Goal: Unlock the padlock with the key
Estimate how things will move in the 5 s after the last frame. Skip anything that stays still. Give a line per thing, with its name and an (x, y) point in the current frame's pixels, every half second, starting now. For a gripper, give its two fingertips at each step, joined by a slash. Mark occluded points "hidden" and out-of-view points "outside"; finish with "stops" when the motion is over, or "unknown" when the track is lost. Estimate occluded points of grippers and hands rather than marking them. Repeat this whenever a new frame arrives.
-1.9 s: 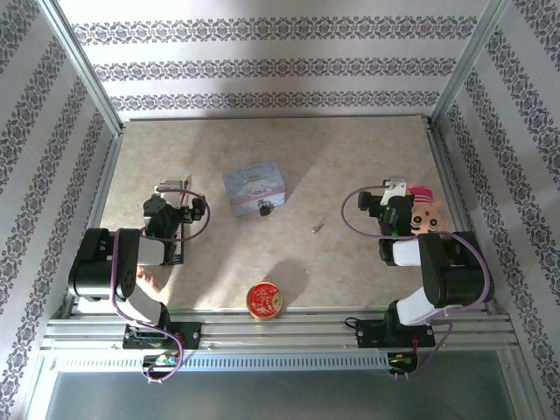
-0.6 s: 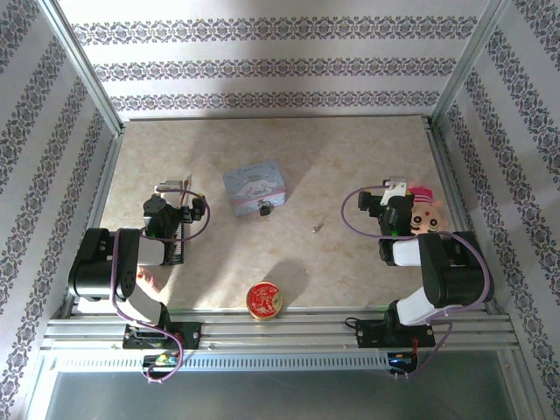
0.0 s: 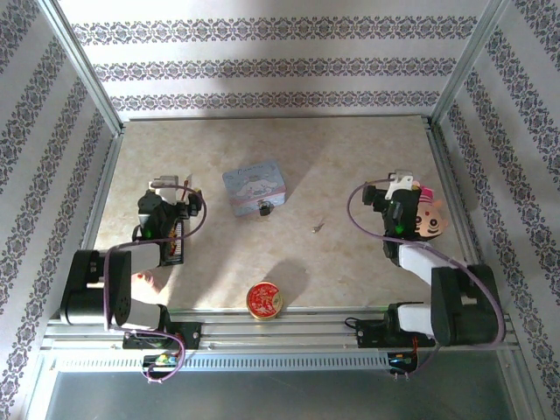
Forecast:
robot's left gripper: (165, 188)/(195, 190) (161, 178)/(189, 174) (165, 179)/(188, 171) (173, 185)/(194, 175) (174, 184)/(195, 175) (169, 182)/(191, 174) (166, 184)/(188, 175) (164, 185)/(187, 174) (164, 183)/(187, 173) (164, 183)/(186, 172) (180, 187)/(199, 176)
robot's right gripper: (373, 182)/(404, 186) (363, 192)/(387, 196) (332, 222)/(349, 224) (310, 222)/(324, 224) (310, 225)/(320, 226) (309, 229)/(318, 230) (309, 229)/(316, 230) (312, 229)/(313, 229) (314, 228)/(314, 228) (302, 217)/(302, 217) (290, 212)/(290, 212)

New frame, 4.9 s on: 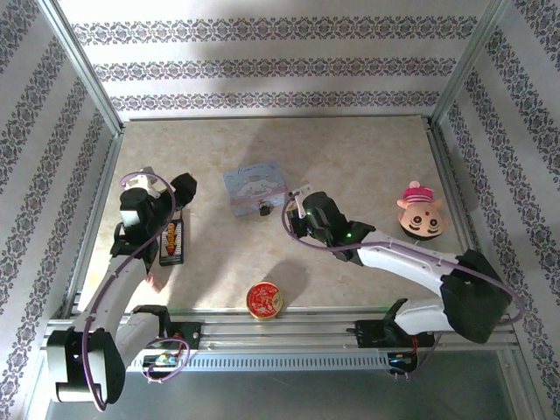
small silver key: hidden (289, 205) (286, 206) (283, 206) (280, 206) (279, 207) (277, 208) (271, 211) hidden hidden hidden
robot's left gripper: (172, 188)/(191, 177) (222, 186)/(239, 182) (237, 185)/(250, 184) (273, 195)/(281, 197) (281, 195)/(287, 197) (283, 200)/(284, 201) (278, 196)/(278, 196) (276, 196)/(276, 196) (280, 193)/(280, 193) stops
robot's right gripper: (290, 211)/(290, 211) (289, 212)/(289, 212) (288, 209)/(288, 209) (284, 212)/(284, 212) (281, 212)/(281, 212) (278, 215)/(278, 215) (274, 221)/(284, 209) (274, 215)/(282, 203) (273, 209)/(276, 202) (271, 209)/(273, 204) (268, 210)/(268, 210)

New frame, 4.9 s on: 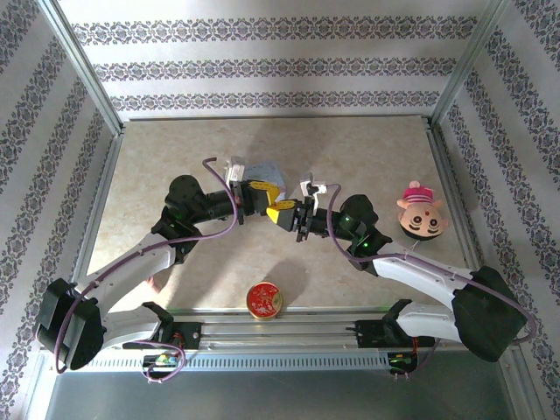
small silver key: hidden (271, 208) (272, 210) (273, 213) (272, 212) (267, 207) (263, 201) (260, 200) stops
robot's left gripper: (278, 191)/(278, 191) (273, 182)/(279, 195) (263, 182)/(277, 191) (273, 198)/(279, 204) (278, 204)/(278, 204) (266, 197)/(266, 197) (266, 188)/(266, 188) stops
robot's right gripper: (268, 210)/(268, 210) (269, 211)/(269, 211) (276, 214)/(276, 214) (275, 219)/(275, 219) (273, 222)/(274, 222) (279, 216)/(286, 209) (266, 207)/(271, 201) (261, 201)/(264, 196) stops

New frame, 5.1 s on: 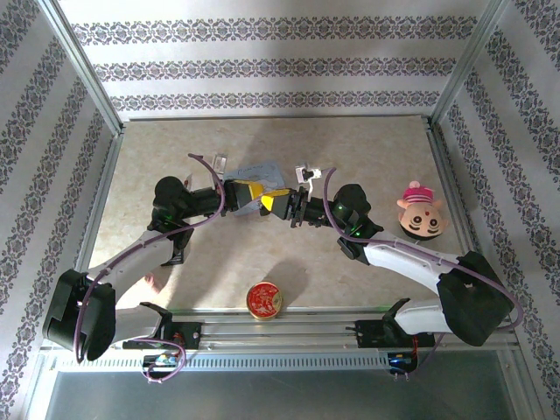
small silver key: (260, 196) (263, 197) (279, 201) (296, 214) (304, 219) (310, 223) (309, 224) (309, 225) (309, 224) (309, 224) (305, 227)
robot's left gripper: (262, 187)/(262, 187) (261, 187)/(261, 189) (226, 183)/(244, 178) (237, 208)/(266, 204) (244, 216)/(271, 213) (250, 211)/(271, 211) (253, 207)/(271, 207) (255, 207)/(271, 205) (254, 206)/(269, 203) stops
robot's right gripper: (262, 199)/(263, 198) (265, 200)/(265, 200) (282, 205)/(282, 205) (299, 220)/(299, 220) (312, 227)/(312, 227) (313, 227)/(313, 227) (311, 230)/(311, 230) stops

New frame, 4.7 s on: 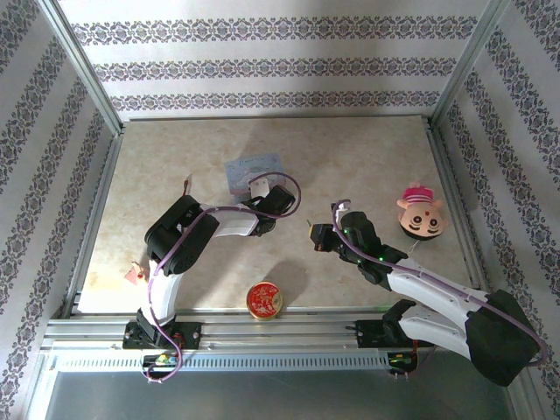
small silver key: (309, 224) (302, 229) (294, 234) (287, 240) (287, 237) (286, 234) (286, 232) (286, 229) stops
light blue cartoon tin box: (255, 178) (257, 184) (260, 189) (263, 194) stops
robot's left gripper: (256, 204)/(264, 202) (262, 208)/(270, 206) (270, 219)/(277, 216) (275, 222)/(282, 217) stops
robot's right gripper: (311, 229)/(311, 229) (305, 235)/(305, 235) (296, 247)/(296, 247) (289, 242)/(289, 242) (288, 240)/(288, 240) (288, 236)/(288, 236) (288, 234)/(288, 234) stops

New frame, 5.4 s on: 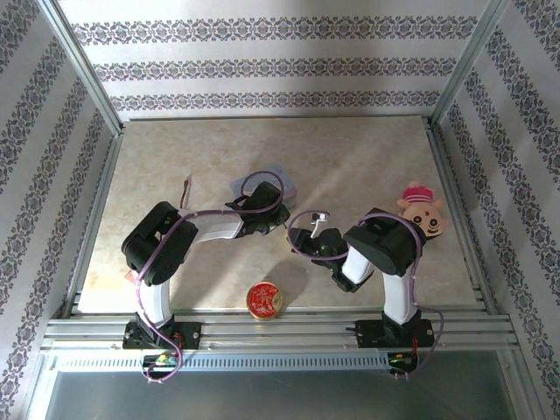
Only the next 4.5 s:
robot's right gripper: (288, 230)/(288, 230) (287, 229)/(287, 229) (288, 231)/(288, 231) (289, 229)/(289, 229) (287, 227)/(287, 227) (285, 225)/(285, 225) (285, 224)/(285, 224) (285, 224)/(289, 224) (294, 229)/(300, 230) (293, 230)/(299, 231)

